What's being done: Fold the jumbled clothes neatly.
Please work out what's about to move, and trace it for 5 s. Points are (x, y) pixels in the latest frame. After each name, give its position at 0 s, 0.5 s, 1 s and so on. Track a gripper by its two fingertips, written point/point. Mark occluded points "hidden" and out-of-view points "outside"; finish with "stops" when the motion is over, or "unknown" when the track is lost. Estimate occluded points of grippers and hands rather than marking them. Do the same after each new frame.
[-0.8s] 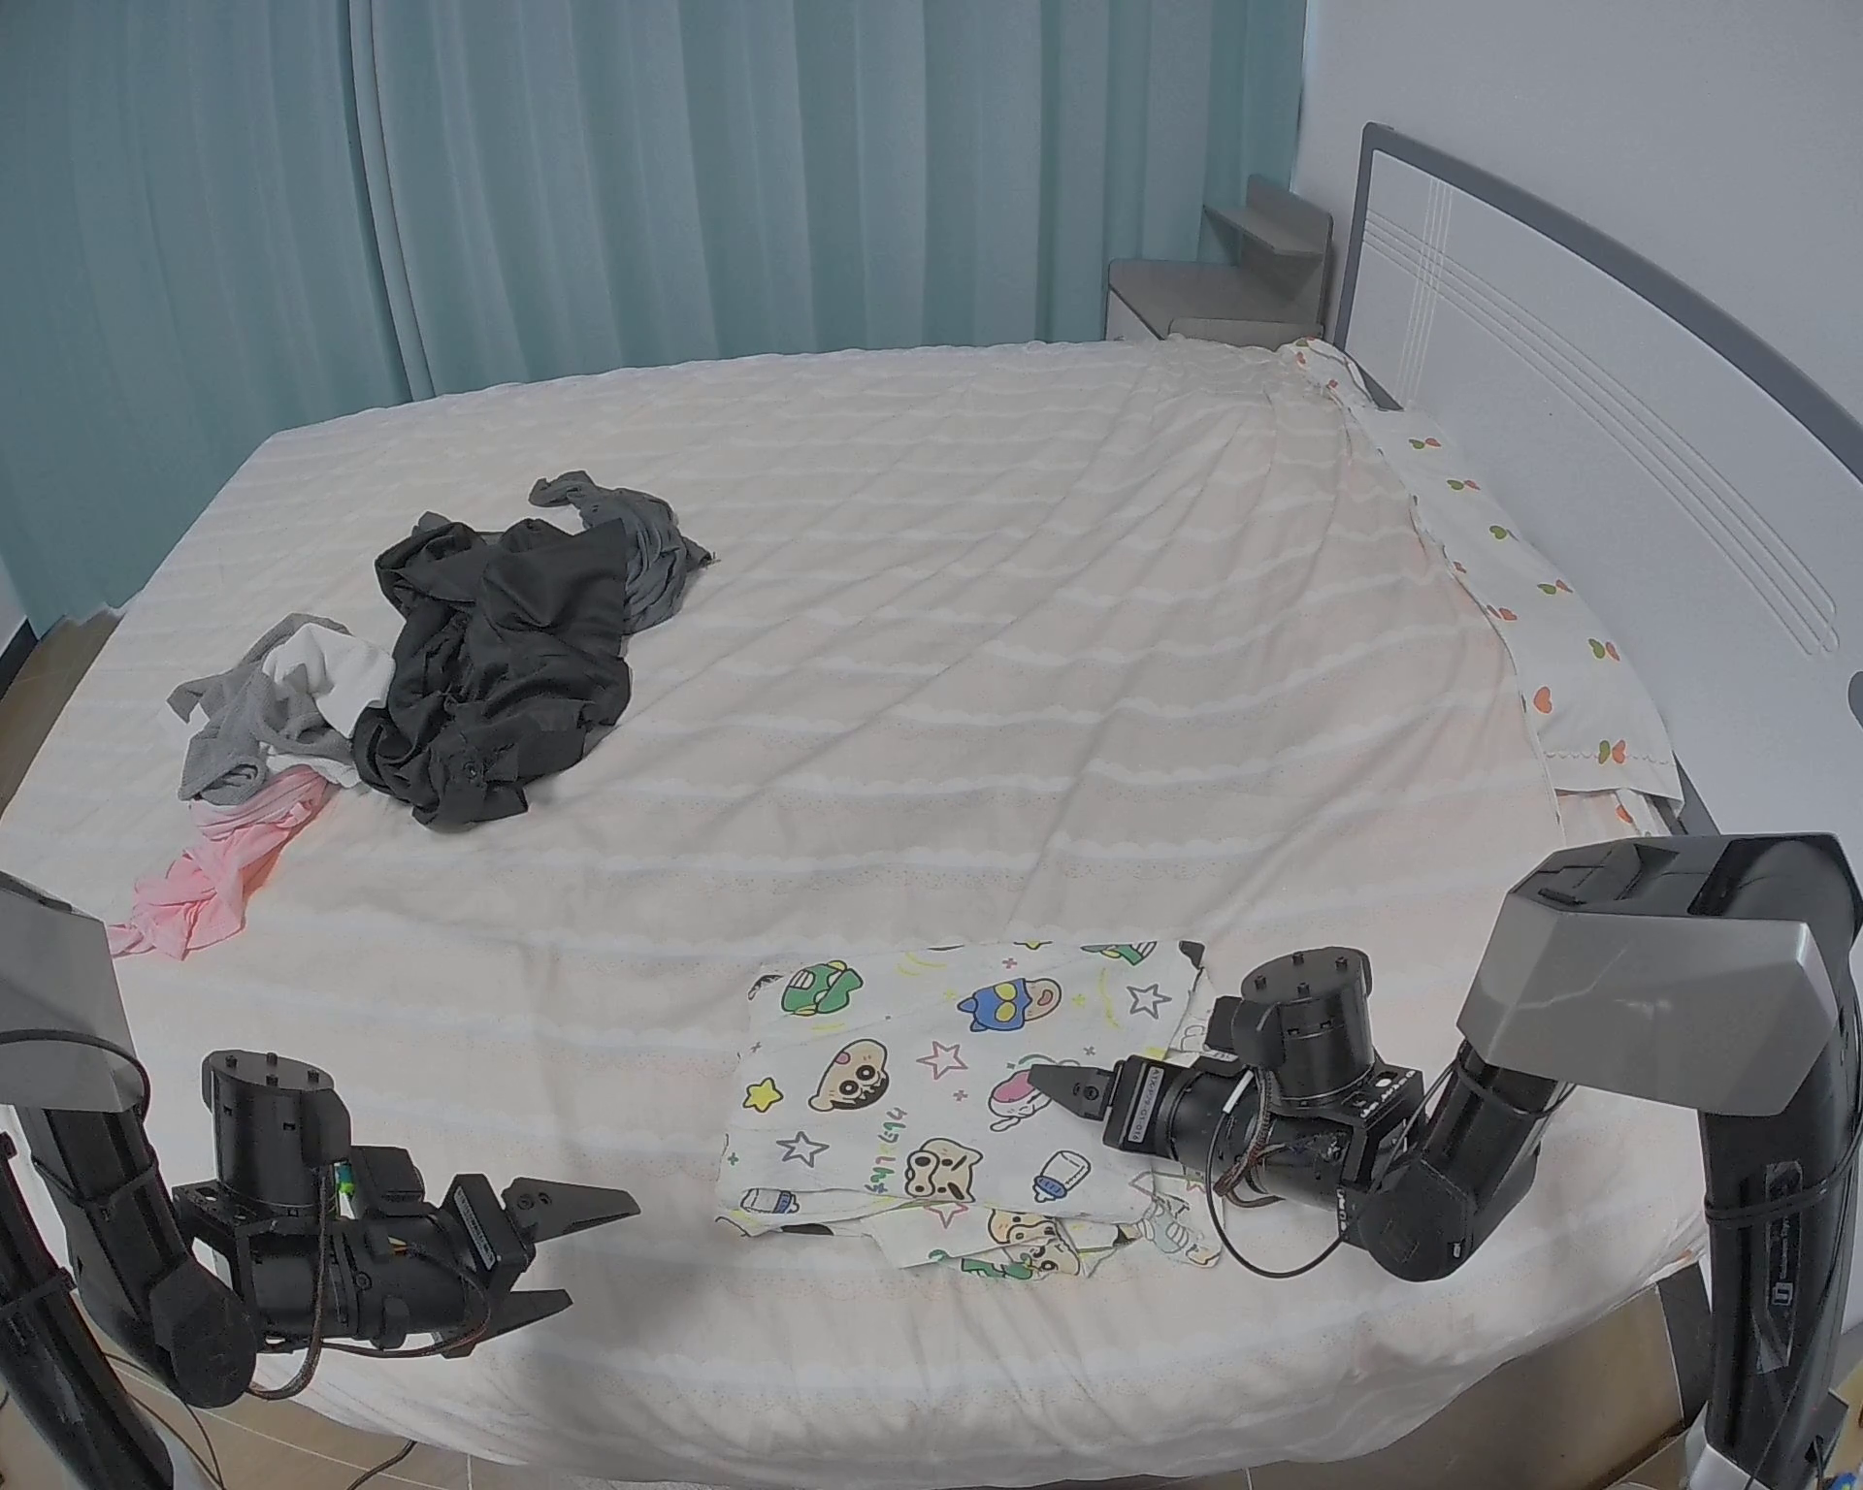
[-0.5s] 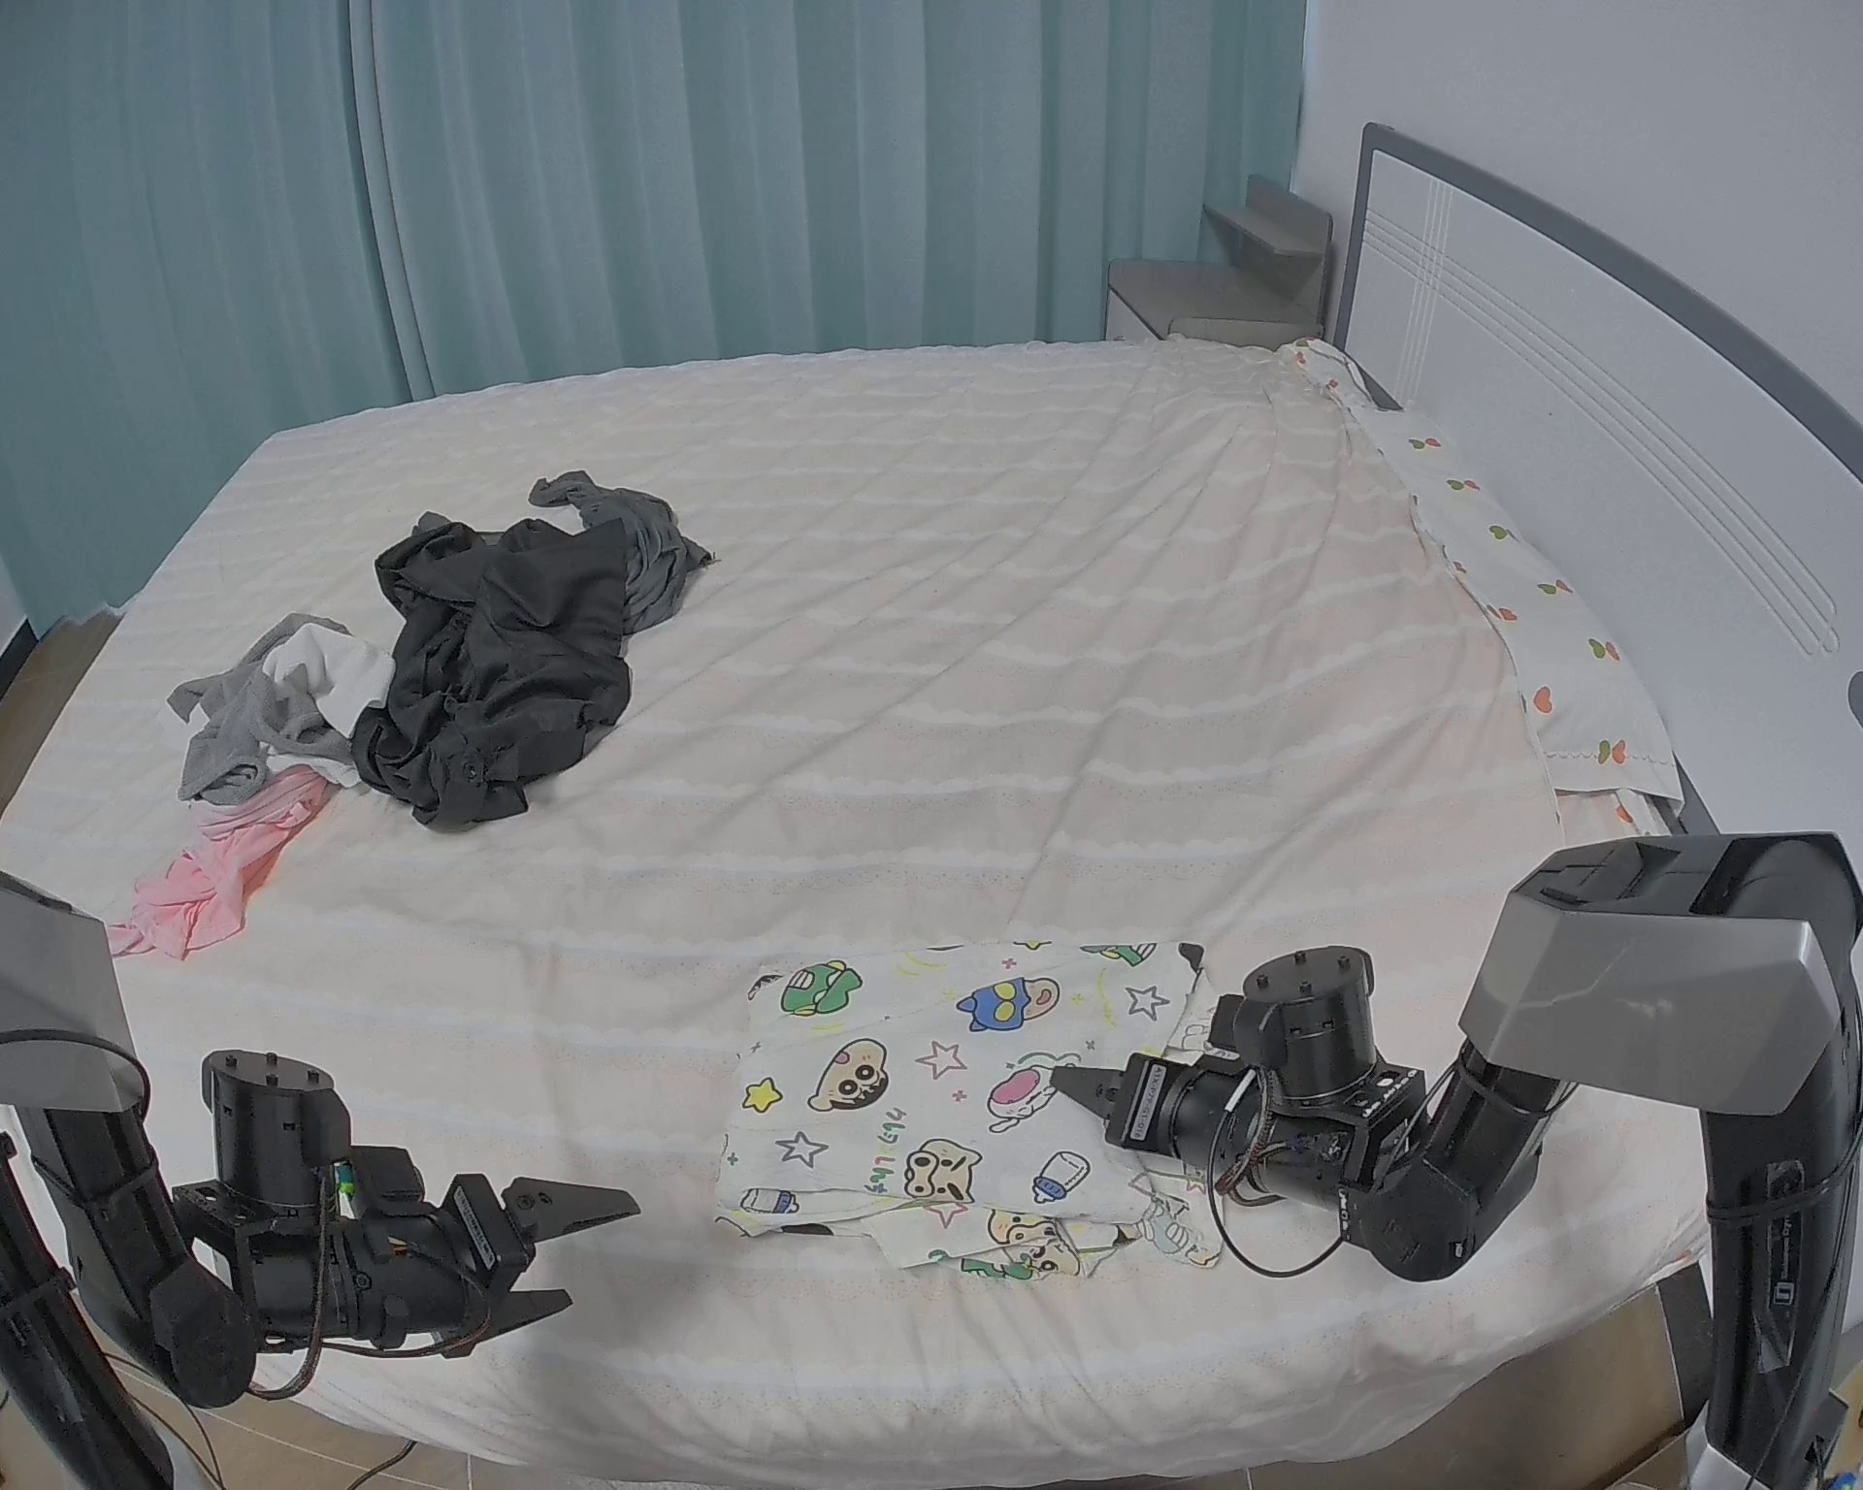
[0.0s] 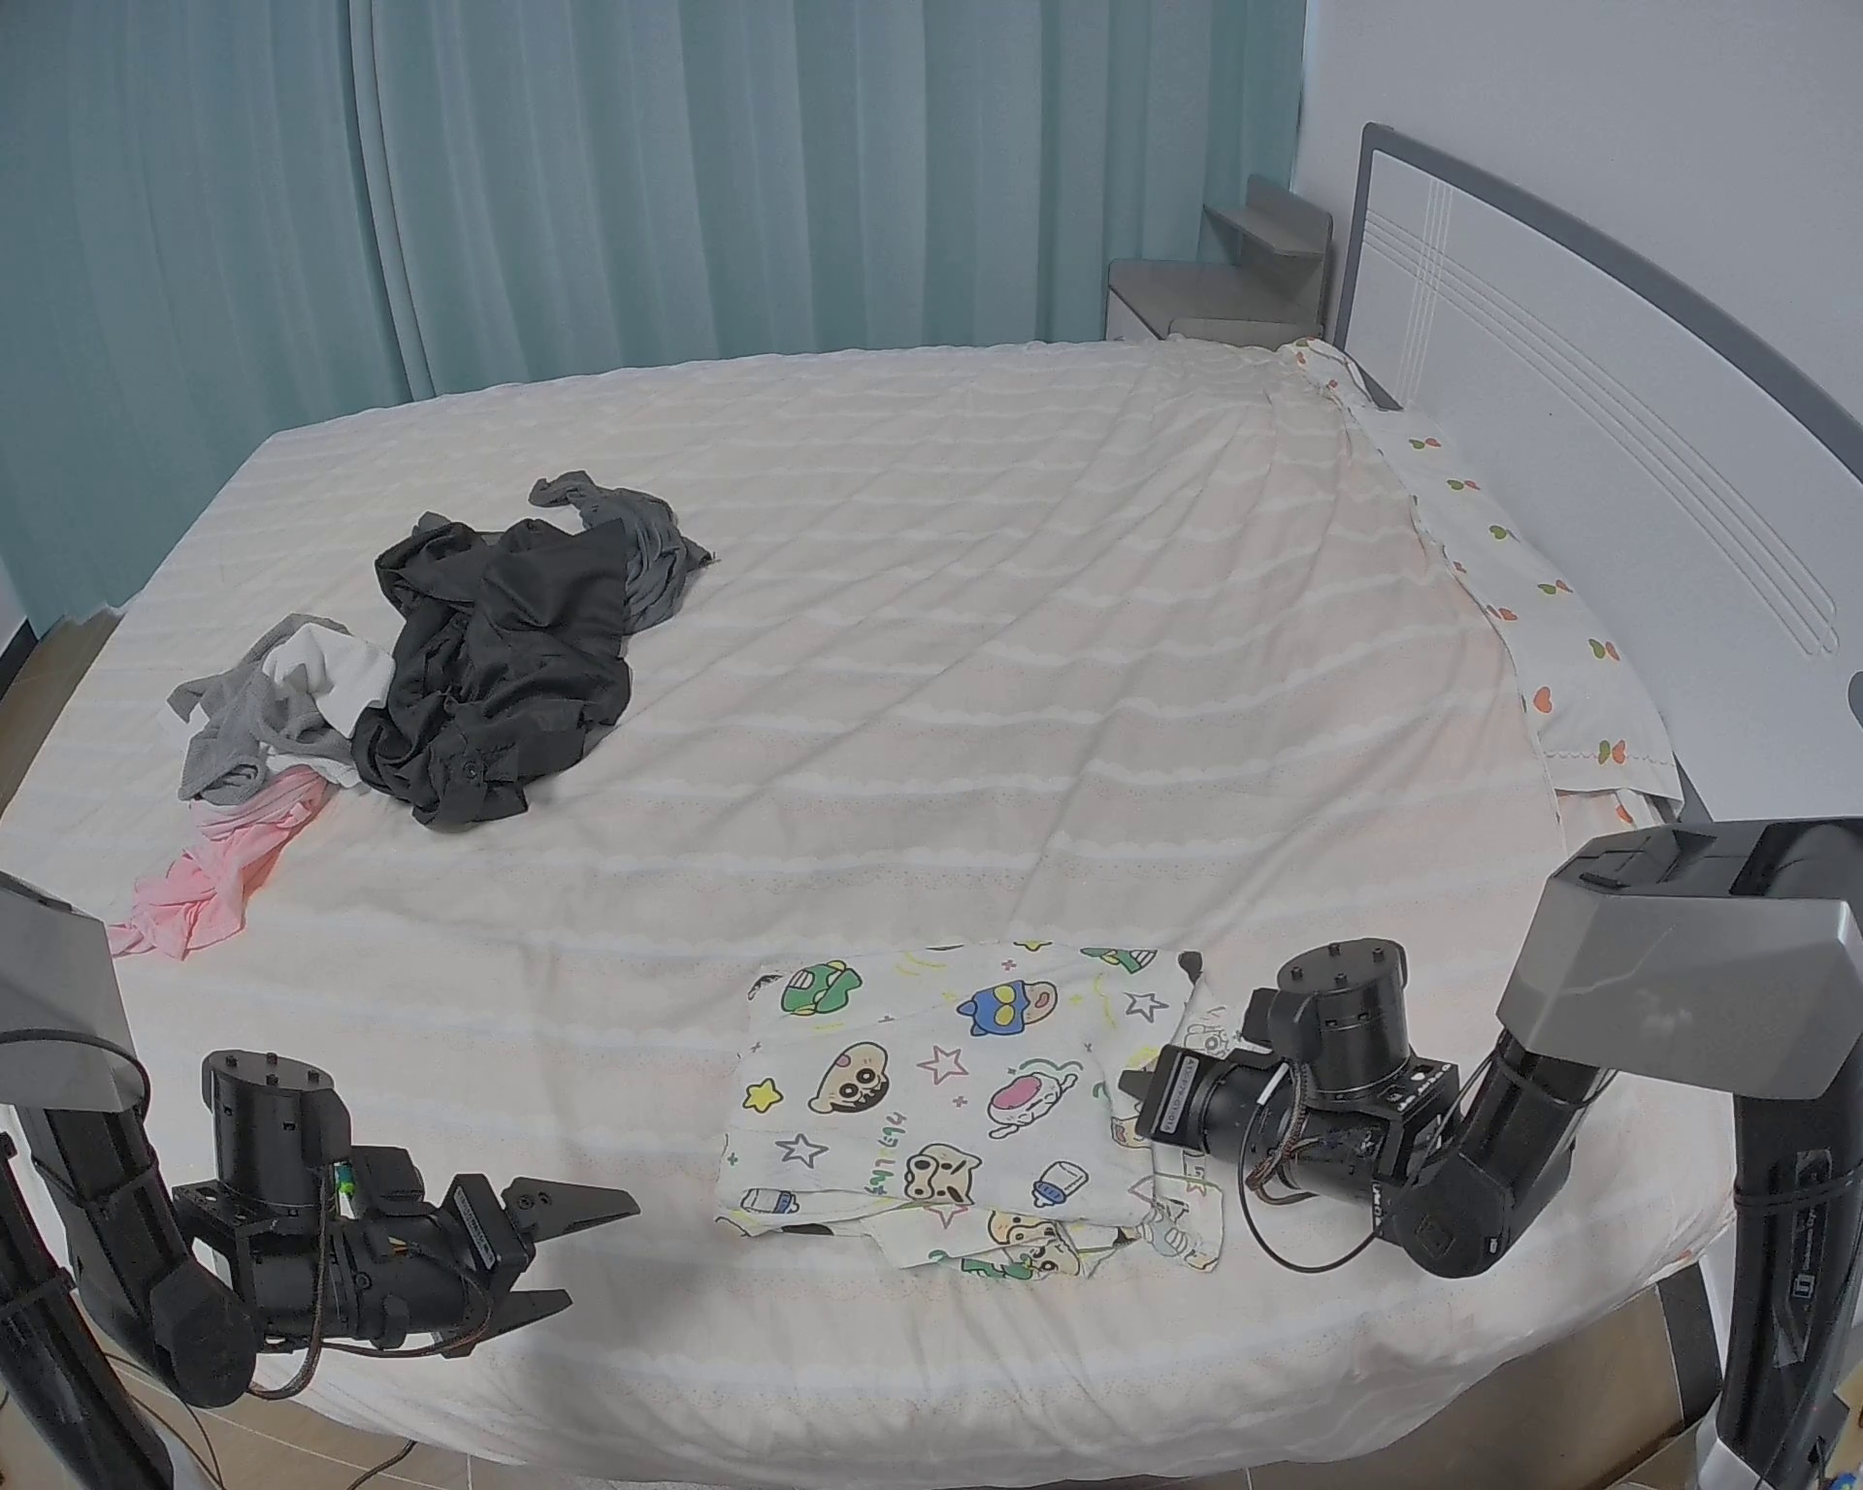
white cartoon-print garment: (972, 1106) (972, 1106) (972, 1106) (973, 1106) (976, 1108) (979, 1110) (979, 1111) (969, 1108) (960, 1105) (941, 1102) (892, 1100)
robot's left gripper: (565, 1293)/(626, 1204) (565, 1293)/(626, 1204) (565, 1293)/(626, 1205) (584, 1155)/(672, 1085) (759, 1092)/(862, 1047) (786, 1116)/(884, 1067) (837, 1101)/(849, 1095) (818, 1112)/(824, 1109) (782, 1064)/(788, 1060) (751, 1057)/(757, 1053) (707, 1058)/(712, 1053)
robot's right gripper: (1129, 1062)/(1135, 1063) (1173, 1043)/(1178, 1045) (1220, 1034)/(1226, 1037) (1189, 1049)/(1282, 1087) (1158, 1067)/(1252, 1097) (1093, 1087)/(1190, 1111) (1108, 1098)/(1120, 1101) (1110, 1092)/(1116, 1093) (1095, 1091)/(1101, 1092) (1060, 1096)/(1066, 1096) (987, 1086)/(993, 1087)

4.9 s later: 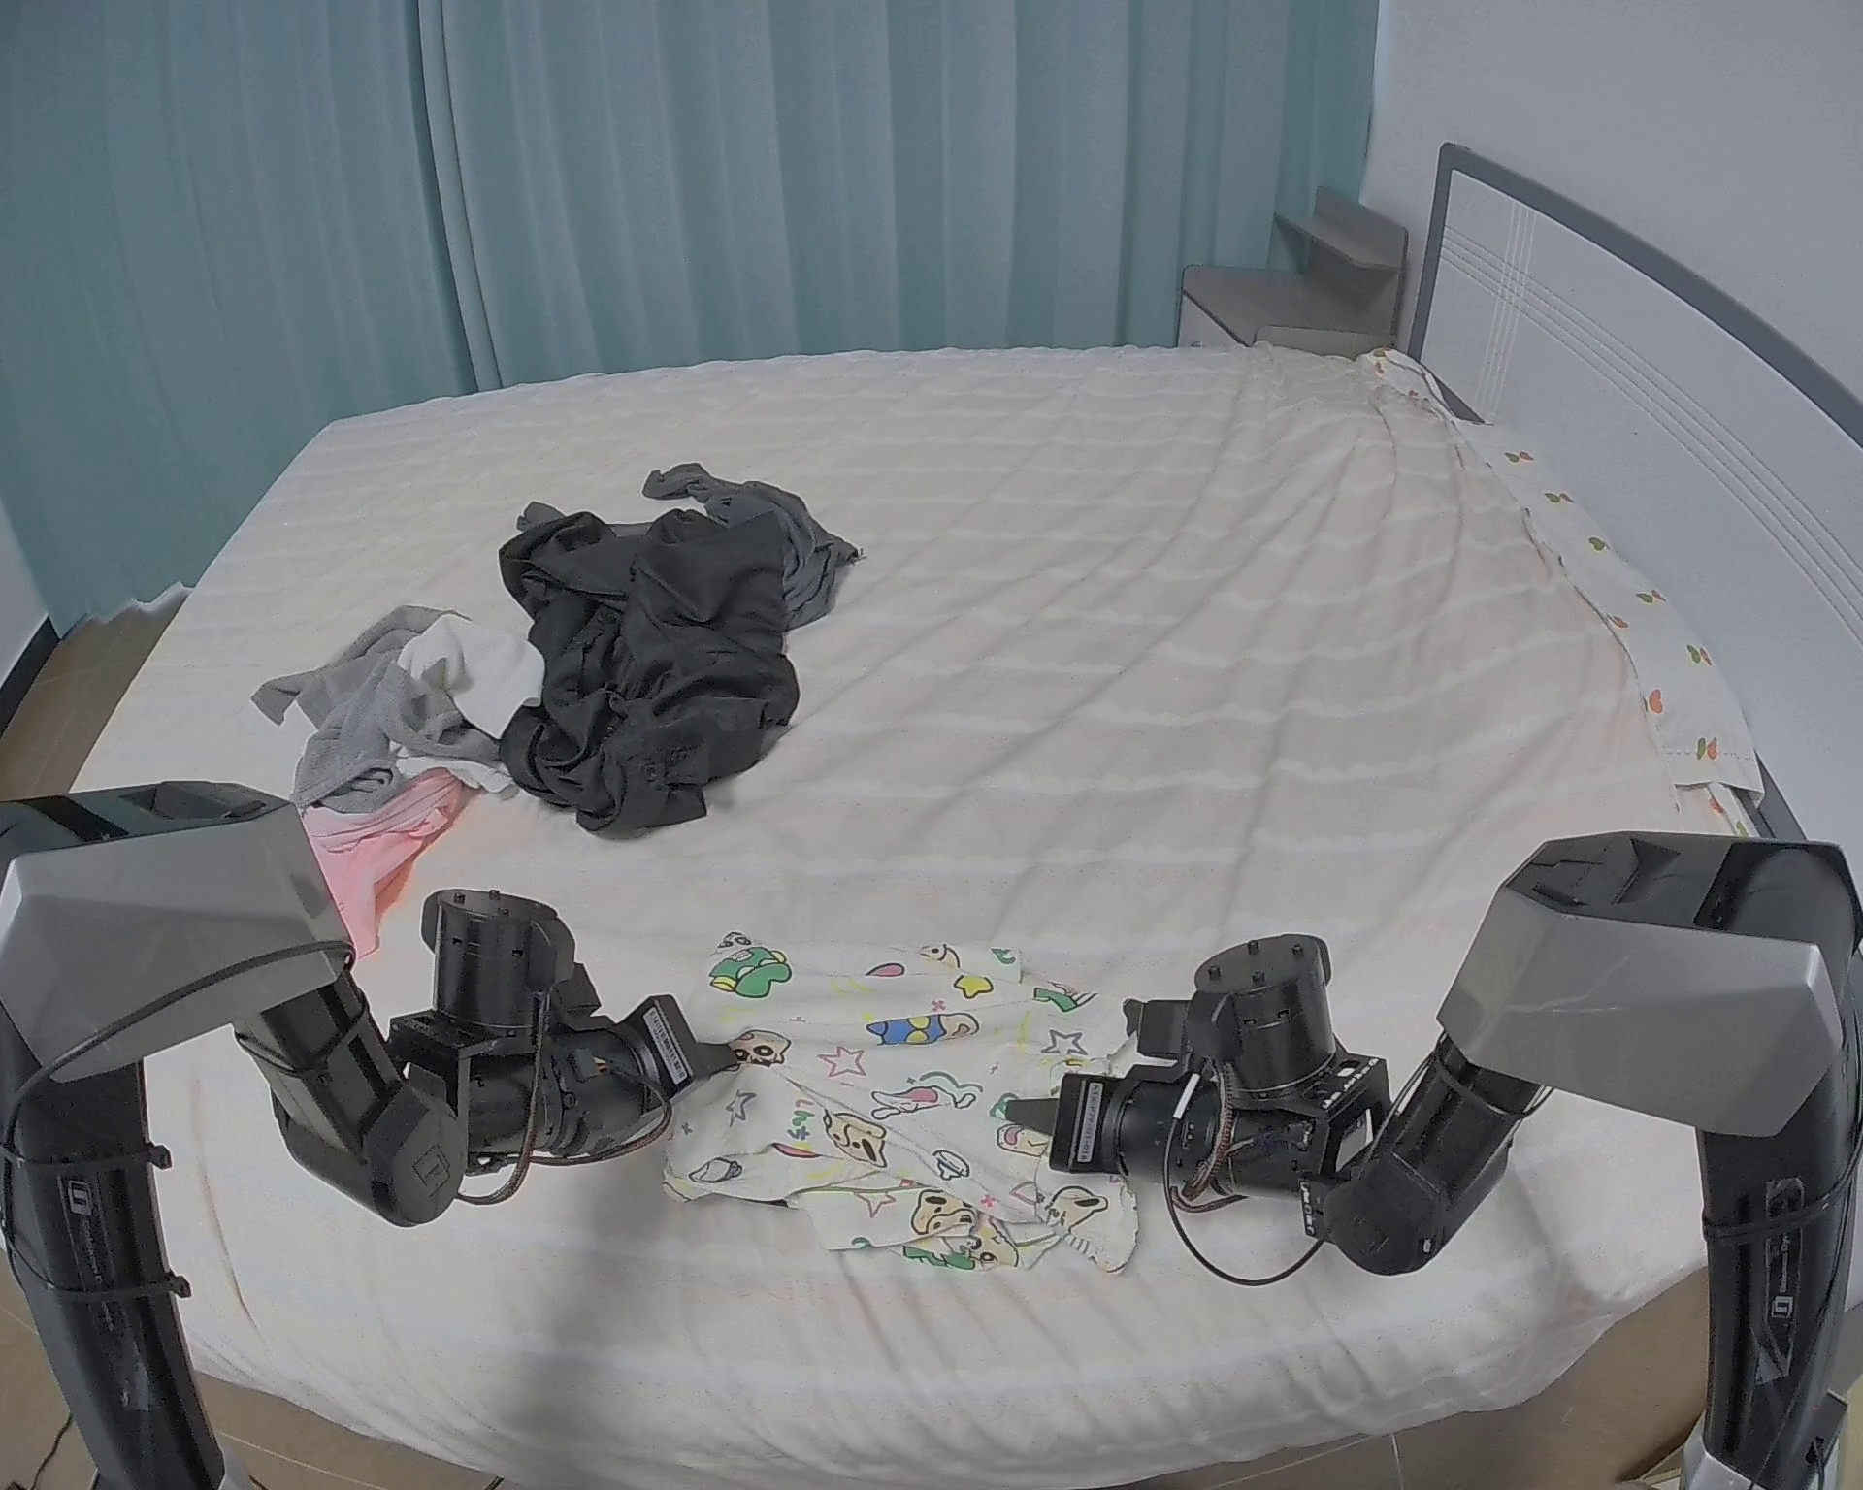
robot's left gripper: (715, 1055)/(720, 1050) (677, 1063)/(682, 1059) (665, 1074)/(670, 1070) (616, 1102)/(706, 1032) (535, 1046)/(618, 962) (389, 997)/(466, 905) (199, 1120)/(263, 1071) (66, 1246)/(172, 1281) (53, 1240)/(177, 1293) (67, 1246)/(186, 1298) (83, 1247)/(214, 1322)
robot's right gripper: (1002, 1093)/(1008, 1094) (947, 1079)/(954, 1079) (950, 1087)/(956, 1087) (921, 1091)/(1038, 1099) (1123, 1018)/(1234, 1044) (1452, 940)/(1542, 984) (1731, 1060)/(1792, 1067) (1782, 1202)/outside (1777, 1223)/outside (1772, 1239)/outside (1789, 1235)/outside

